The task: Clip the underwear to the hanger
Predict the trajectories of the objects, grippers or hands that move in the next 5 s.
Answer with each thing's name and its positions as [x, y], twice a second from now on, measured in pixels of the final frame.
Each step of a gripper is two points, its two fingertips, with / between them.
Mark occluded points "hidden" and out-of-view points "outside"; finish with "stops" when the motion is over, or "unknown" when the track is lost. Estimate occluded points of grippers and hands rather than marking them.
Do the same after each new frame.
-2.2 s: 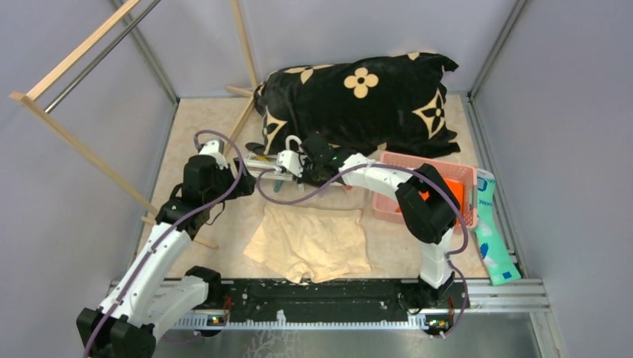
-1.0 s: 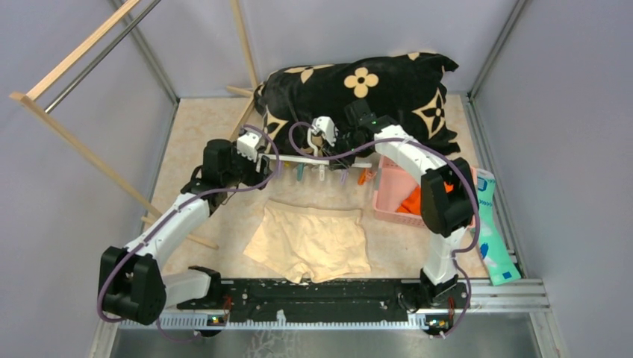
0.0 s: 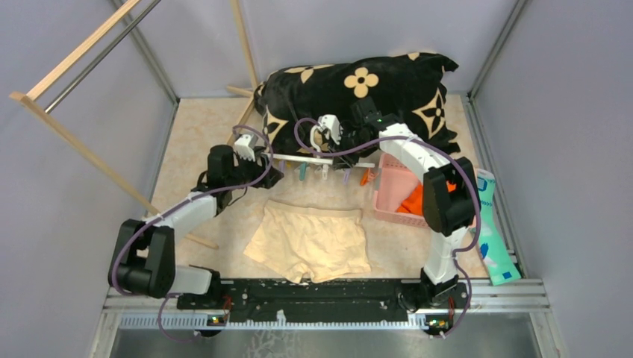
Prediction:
robot's left gripper: [269, 171]/[283, 174] [276, 173]/[288, 175] [283, 177]/[285, 177] [277, 178]/[280, 178] [274, 185]/[277, 186] [275, 184]/[278, 185] [278, 187]/[281, 188] [278, 189]/[280, 190] [277, 191]/[279, 191] [265, 194]/[281, 195] [253, 199]/[267, 196]
robot's right gripper: [333, 168]/[335, 163] [333, 167]/[334, 163] [333, 167]/[334, 163] [333, 168]/[334, 164] [332, 156]/[343, 142] [311, 183]/[326, 181] [285, 173]/[300, 177] [276, 176]/[287, 179] [275, 178]/[278, 179] [279, 186]/[282, 186] [278, 185]/[280, 186]

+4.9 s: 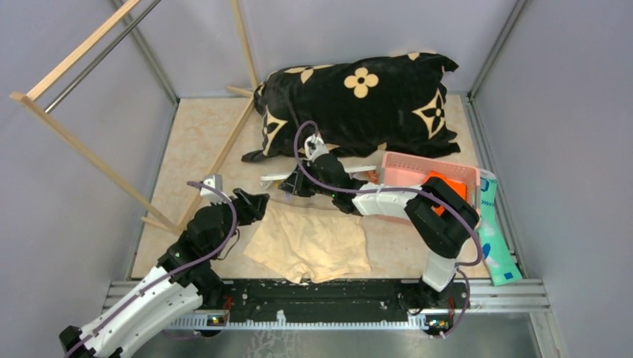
white clip hanger: [318, 175] [316, 172] [318, 174] [320, 173] [321, 173] [323, 172] [328, 174] [333, 177] stops
robot's left gripper: [252, 198]/[268, 194] [259, 203]/[273, 202] [285, 202]/[296, 202] [290, 197]/[298, 196] [291, 194]/[296, 193] [293, 192]/[293, 192] [291, 193]/[291, 193] [292, 196]/[292, 196] [300, 208]/[300, 208] [300, 208]/[300, 208] [297, 204]/[297, 204]
robot's right gripper: [279, 186]/[281, 187] [280, 178]/[282, 178] [283, 178]/[286, 178] [284, 180]/[286, 180] [286, 182]/[288, 182] [286, 180]/[291, 181] [291, 186]/[301, 186] [317, 186]/[328, 172] [315, 190]/[317, 169] [319, 198]/[317, 179] [313, 184]/[312, 182]

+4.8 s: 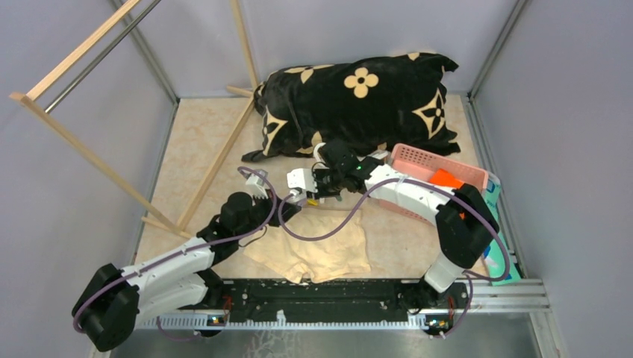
white clip hanger: [338, 178] [335, 178] [334, 172] [333, 166] [330, 165] [329, 166] stops
robot's left gripper: [299, 207]/[299, 207] [295, 201]/[295, 201] [298, 201]/[306, 202] [291, 193]/[303, 196] [298, 184]/[311, 186] [303, 176]/[314, 177] stops
robot's right gripper: [317, 192]/[316, 185] [311, 181]/[311, 178] [310, 171]/[311, 168] [313, 167]/[313, 165] stops

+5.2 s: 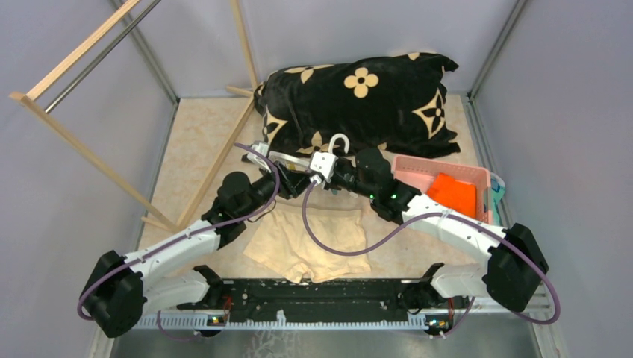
white clip hanger: [326, 169] [326, 169] [326, 171] [327, 176] [328, 180] [322, 172] [316, 165] [312, 161] stops
robot's left gripper: [308, 173]/[316, 175] [311, 173]/[313, 173] [308, 172]/[310, 172] [303, 175]/[306, 175] [298, 183]/[301, 184] [290, 171]/[292, 172] [283, 168]/[285, 168] [278, 166]/[280, 166] stops
robot's right gripper: [312, 167]/[313, 164] [313, 167]/[313, 164] [310, 168]/[314, 159] [316, 168]/[323, 153] [338, 209]/[347, 200] [332, 222]/[342, 216] [316, 212]/[327, 201] [291, 204]/[300, 191] [294, 211]/[301, 197] [294, 211]/[299, 197] [299, 210]/[309, 190]

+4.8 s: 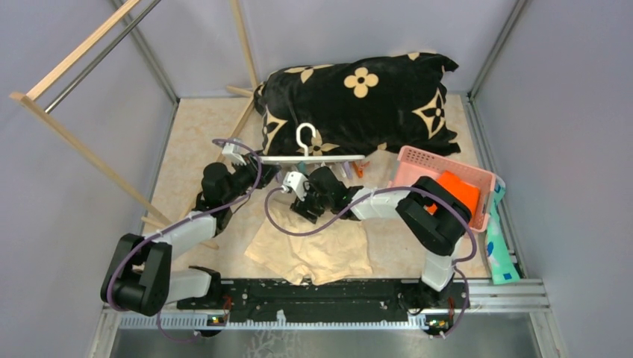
robot's right gripper: [300, 214]/[307, 196] [301, 204]/[318, 186] [306, 206]/[319, 194] [306, 210]/[315, 202] [306, 223]/[313, 215] [307, 226]/[312, 218] [316, 214]/[316, 214] [316, 233]/[317, 230] [313, 232]/[321, 214] [301, 238]/[306, 220] [302, 233]/[307, 216]

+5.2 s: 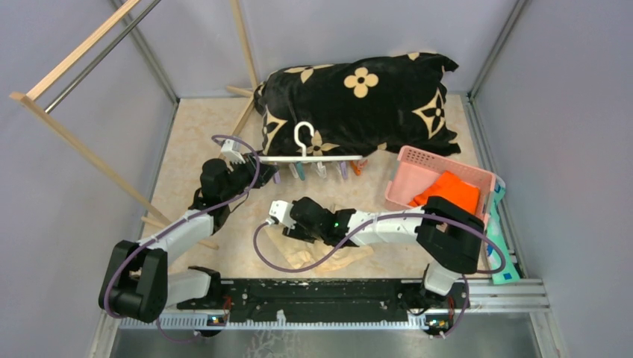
white clip hanger: [309, 161] [309, 161] [310, 166] [316, 180] [322, 188] stops
robot's left gripper: [274, 166]/[276, 166] [273, 166]/[276, 166] [277, 173]/[279, 173] [287, 178]/[288, 179] [290, 184]/[291, 186] stops
robot's right gripper: [301, 229]/[305, 215] [306, 218]/[307, 216] [306, 205]/[306, 204] [305, 214]/[305, 214] [301, 210]/[301, 209] [300, 213]/[300, 212] [301, 212]/[301, 212] [301, 210]/[301, 210] [300, 206]/[300, 205] [300, 210]/[301, 209] [298, 212]/[299, 211]

